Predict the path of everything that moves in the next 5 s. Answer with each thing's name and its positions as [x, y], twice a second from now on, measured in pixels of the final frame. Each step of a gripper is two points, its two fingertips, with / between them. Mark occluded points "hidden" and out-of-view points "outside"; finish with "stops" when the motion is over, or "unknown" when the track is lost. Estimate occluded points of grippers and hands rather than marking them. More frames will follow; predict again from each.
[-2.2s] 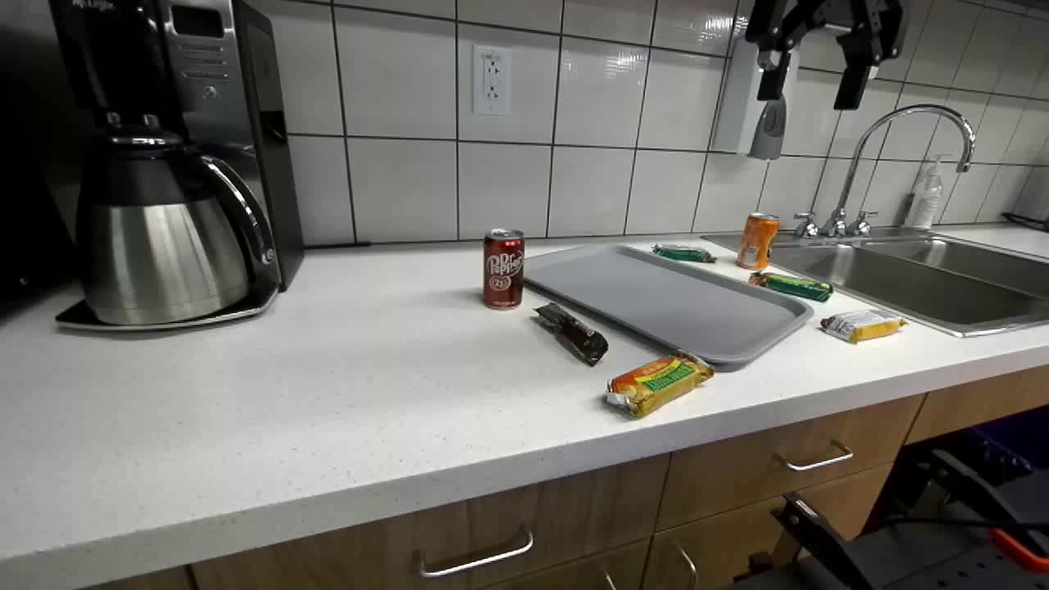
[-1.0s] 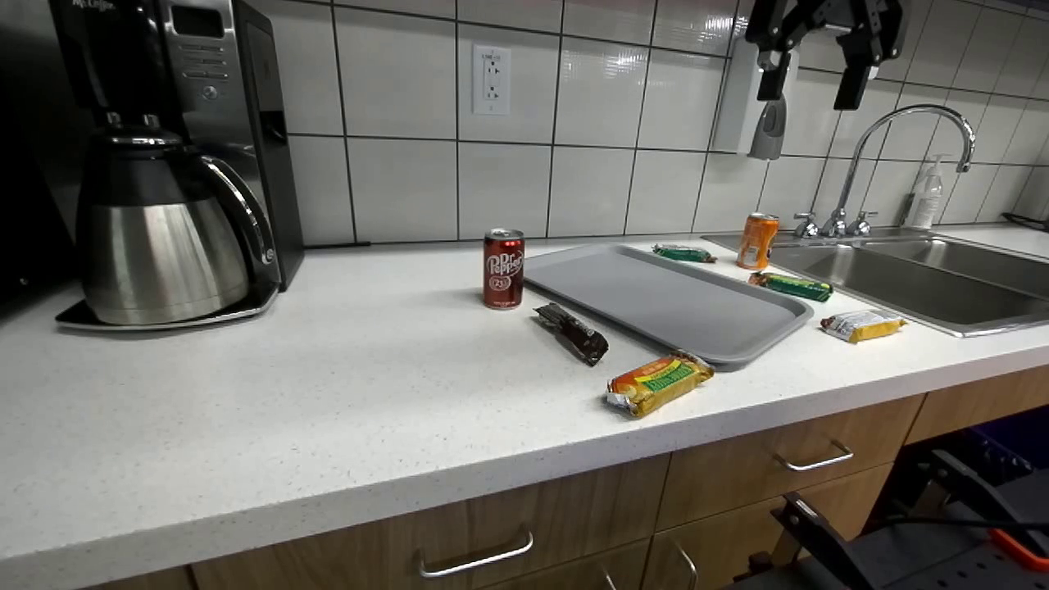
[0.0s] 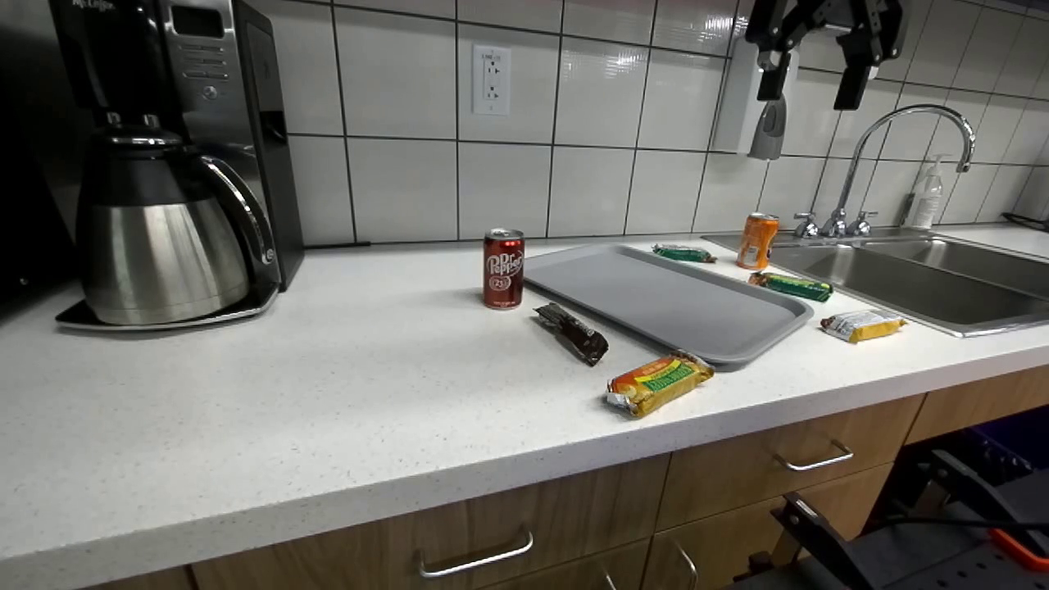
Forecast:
gripper: [839, 109]/[772, 102] [840, 112]/[773, 104] [840, 118]/[773, 111] [844, 129]/[776, 123] [848, 134]/[780, 128] [853, 139]/[785, 133] [861, 148]/[792, 142] [856, 176]/[788, 173] [821, 195]/[757, 195] [751, 217]/[689, 223] [692, 231]/[632, 237]

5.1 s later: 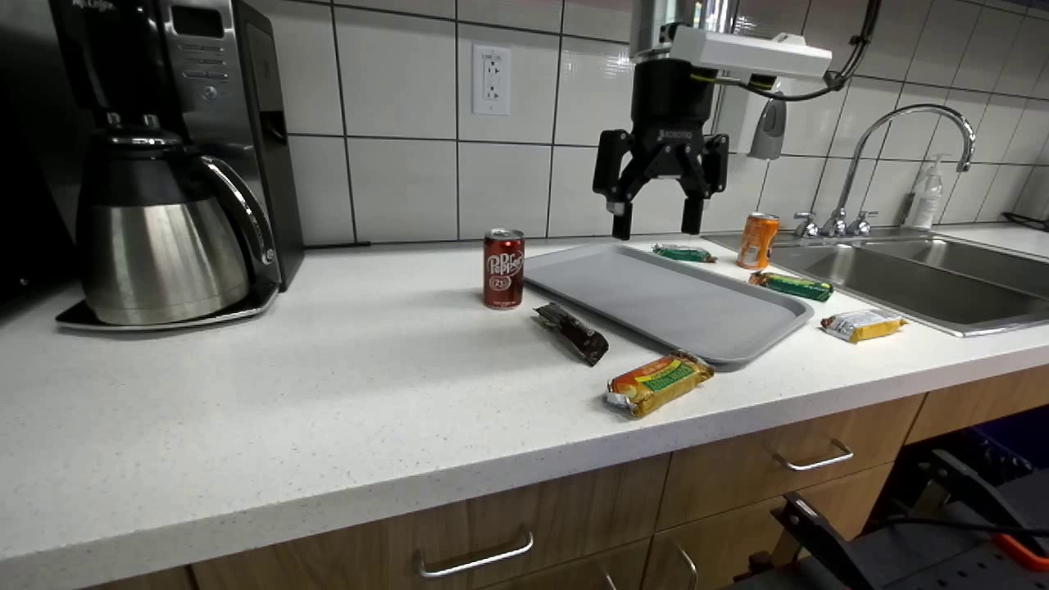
dark brown wrapped snack bar: [570, 333] [570, 333] [570, 333] [570, 333] [570, 333] [570, 333] [570, 330] [566, 320] [567, 309] [587, 290] [608, 271]
gripper: [686, 232]/[626, 239] [647, 253]/[585, 262] [619, 272]/[555, 280] [602, 296]/[540, 306] [592, 316]/[530, 326] [594, 324]/[532, 334] [584, 330]/[545, 335] [571, 334]/[561, 335] [567, 311]/[557, 313] [583, 289]/[572, 290] [609, 274]/[599, 275]

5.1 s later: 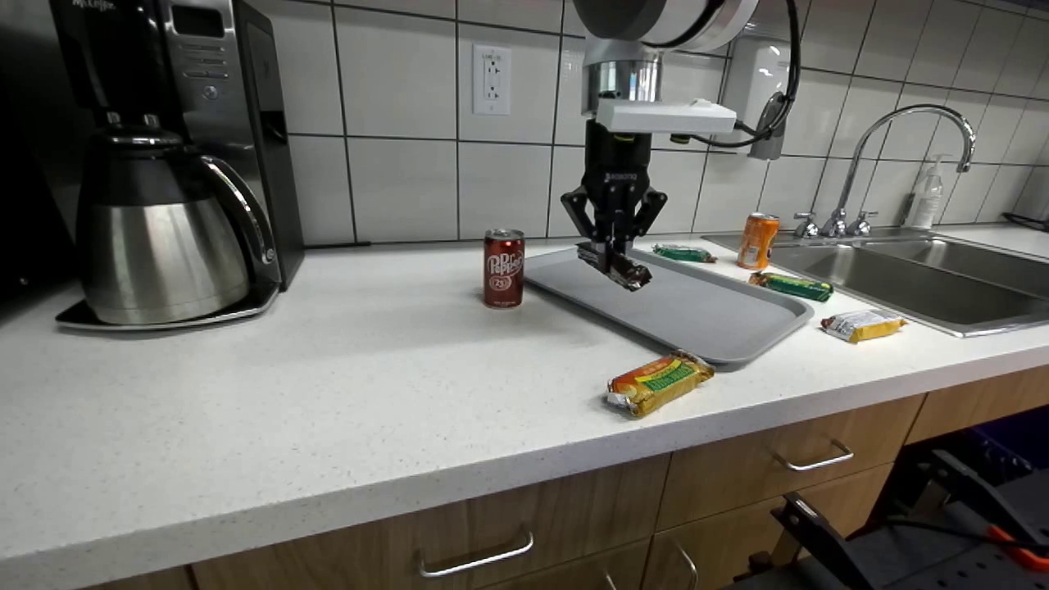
dark brown wrapped snack bar: [613, 265] [643, 261] [663, 268] [671, 283] [672, 298] [667, 309] stops
gripper: [615, 270]/[605, 271] [645, 265]/[636, 266] [665, 271]/[656, 272] [674, 287]/[665, 288] [674, 306]/[665, 307] [672, 311]/[661, 313] [688, 295]/[648, 300] [718, 262]/[668, 267] [735, 252]/[685, 257] stops

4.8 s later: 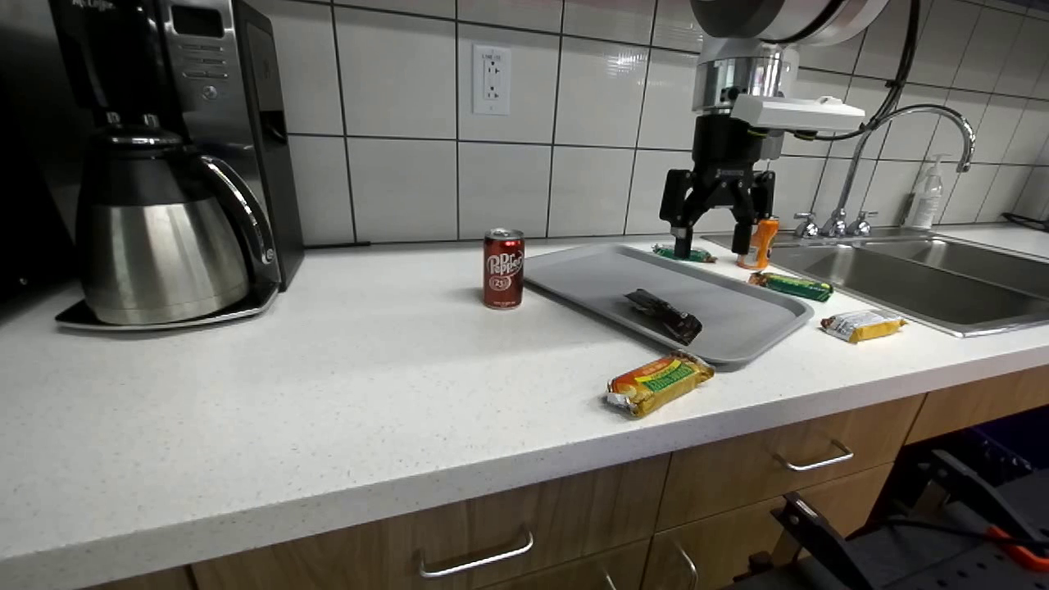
gripper: [736, 253]/[685, 258] [736, 253]/[685, 258] [731, 253]/[679, 258] [734, 264]/[674, 270] [735, 286]/[661, 291] [712, 309]/[629, 307] [706, 333]/[620, 323] [708, 342]/[621, 328] [713, 358]/[626, 342] [707, 373]/[621, 356] [700, 389]/[614, 371]

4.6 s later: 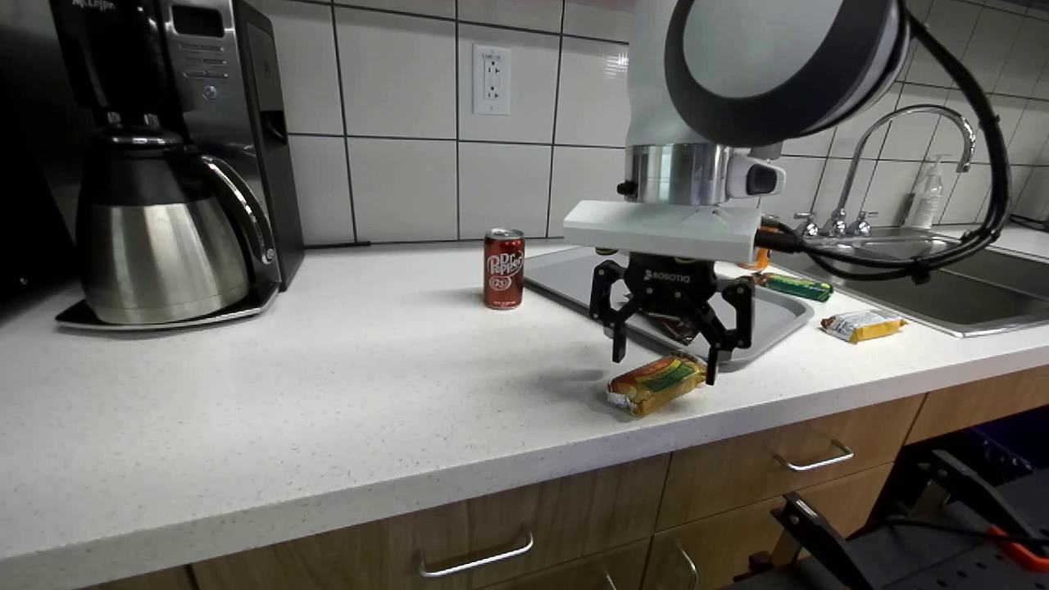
yellow and green granola bar: [659, 383] [659, 383] [659, 383] [659, 383] [659, 383] [655, 382] [651, 377] [662, 359] [688, 329] [713, 299] [725, 296]
gripper: [706, 377]/[620, 359] [699, 390]/[613, 373] [697, 391]/[612, 373] [698, 391]/[613, 373] [699, 390]/[614, 372] [673, 391]/[630, 381] [671, 390]/[631, 381] [672, 365]/[633, 355] [689, 326]/[653, 315] [726, 306]/[692, 295] [744, 298]/[712, 287]

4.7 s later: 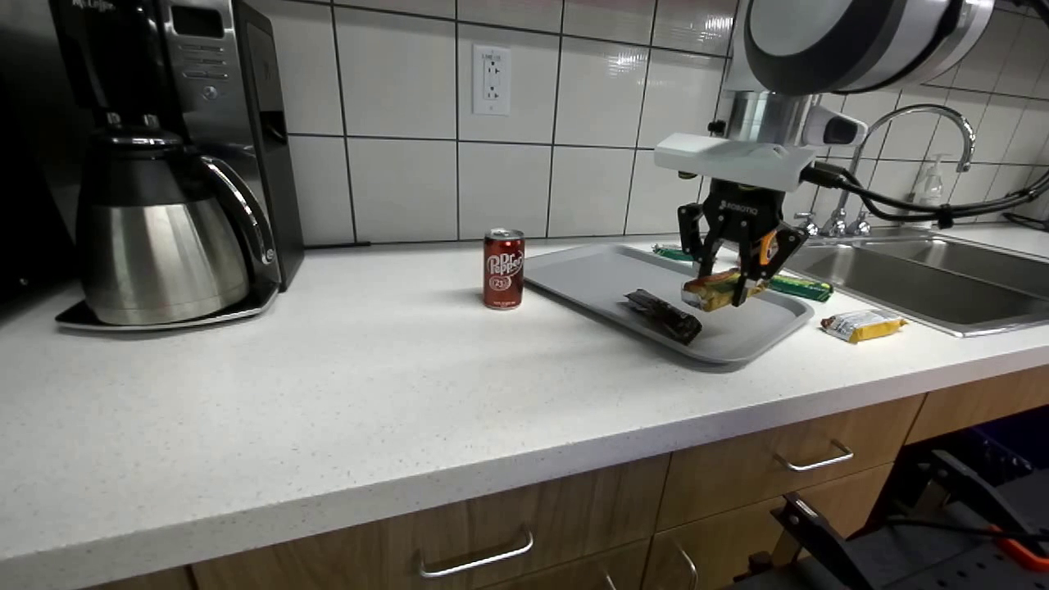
yellow and green granola bar: [721, 288] [727, 299] [732, 310] [738, 320] stops
gripper: [735, 302]/[702, 291] [745, 303]/[713, 292] [752, 321]/[720, 313] [754, 328]/[716, 318] [764, 316]/[699, 300] [777, 296]/[712, 279] [817, 288]/[750, 268] [858, 288]/[789, 266] [896, 294]/[827, 272] [908, 305]/[842, 283] [908, 315]/[846, 295]

